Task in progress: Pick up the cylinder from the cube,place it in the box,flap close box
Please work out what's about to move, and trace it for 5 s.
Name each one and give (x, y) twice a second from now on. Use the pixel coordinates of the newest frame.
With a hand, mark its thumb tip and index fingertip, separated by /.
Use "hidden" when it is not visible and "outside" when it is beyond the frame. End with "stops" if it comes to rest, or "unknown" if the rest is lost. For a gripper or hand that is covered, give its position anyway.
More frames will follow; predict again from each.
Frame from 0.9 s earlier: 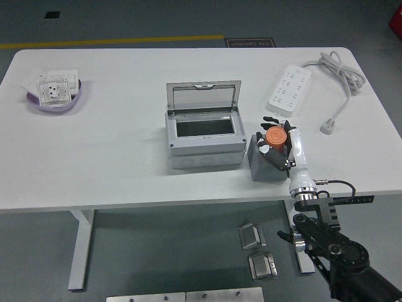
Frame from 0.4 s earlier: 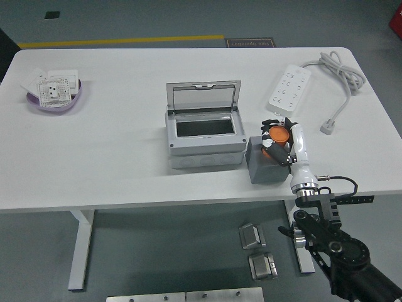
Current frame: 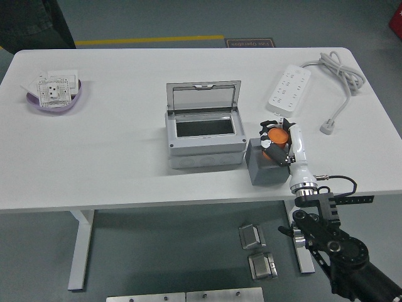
orange cylinder: (274, 143) (274, 138) (242, 114) (214, 107) (209, 109) (208, 115) hidden (200, 133) stops
transparent box lid: (203, 96) (203, 96) (203, 96) (204, 99) (203, 96) (203, 96) (203, 96) (203, 97) (205, 100) (204, 103) (205, 109)
white and black robot hand: (263, 133)/(261, 124) (261, 125)/(258, 114) (223, 109)/(219, 101) (192, 108)/(190, 91) (189, 112)/(187, 92) (188, 119)/(185, 99) (187, 130)/(180, 93) (193, 116)/(193, 68) (183, 87)/(194, 39) (183, 110)/(188, 73) (188, 128)/(190, 91)
human hand on the right: outside (176, 19)/(180, 22) (190, 85)/(197, 98) (196, 84)/(201, 97) (194, 86)/(200, 99) (194, 86)/(200, 99) (194, 86)/(200, 99) (194, 89)/(200, 104) (189, 87)/(200, 106) (178, 81)/(197, 100) (177, 85)/(198, 104)

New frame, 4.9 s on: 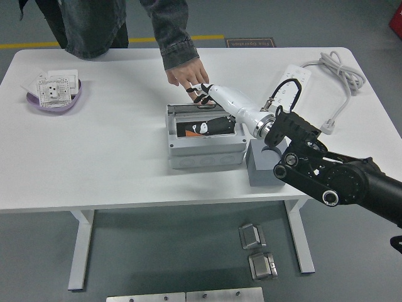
transparent box lid: (205, 108) (205, 115) (206, 115) (205, 119) (205, 122) stops
white and black robot hand: (185, 128)/(187, 91) (200, 128)/(204, 94) (210, 123)/(217, 91) (222, 124)/(230, 94) (260, 111)/(271, 87) (302, 109)/(313, 96) (317, 104)/(327, 92) (323, 99)/(335, 87) (329, 97)/(341, 84) (329, 97)/(339, 85) (322, 98)/(330, 85)
human hand on the right: (177, 85)/(198, 103) (178, 87)/(201, 105) (173, 91)/(201, 105) (163, 92)/(189, 93) outside outside outside outside outside outside outside

